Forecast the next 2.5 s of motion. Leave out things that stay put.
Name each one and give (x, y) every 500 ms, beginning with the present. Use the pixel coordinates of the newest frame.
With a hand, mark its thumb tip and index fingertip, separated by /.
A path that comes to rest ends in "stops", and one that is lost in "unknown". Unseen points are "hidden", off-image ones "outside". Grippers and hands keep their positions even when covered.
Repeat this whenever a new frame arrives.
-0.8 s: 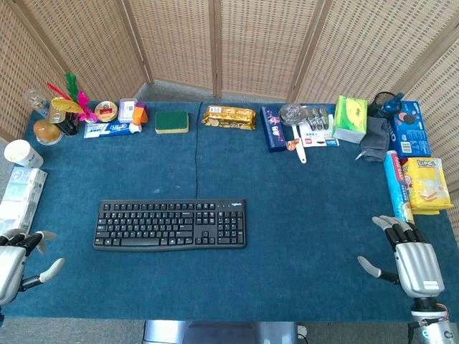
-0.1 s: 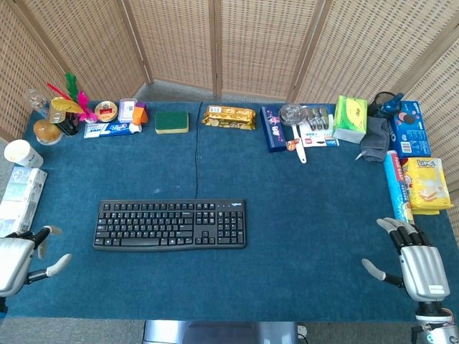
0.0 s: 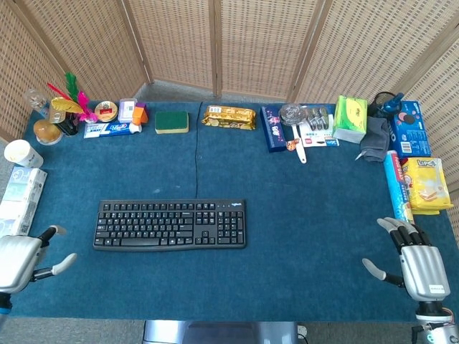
left robot hand: (75, 254)/(65, 232) (91, 252)/(77, 238) (104, 252)/(90, 241) (108, 252)/(94, 242) (111, 251)/(97, 241) (110, 249)/(96, 236)

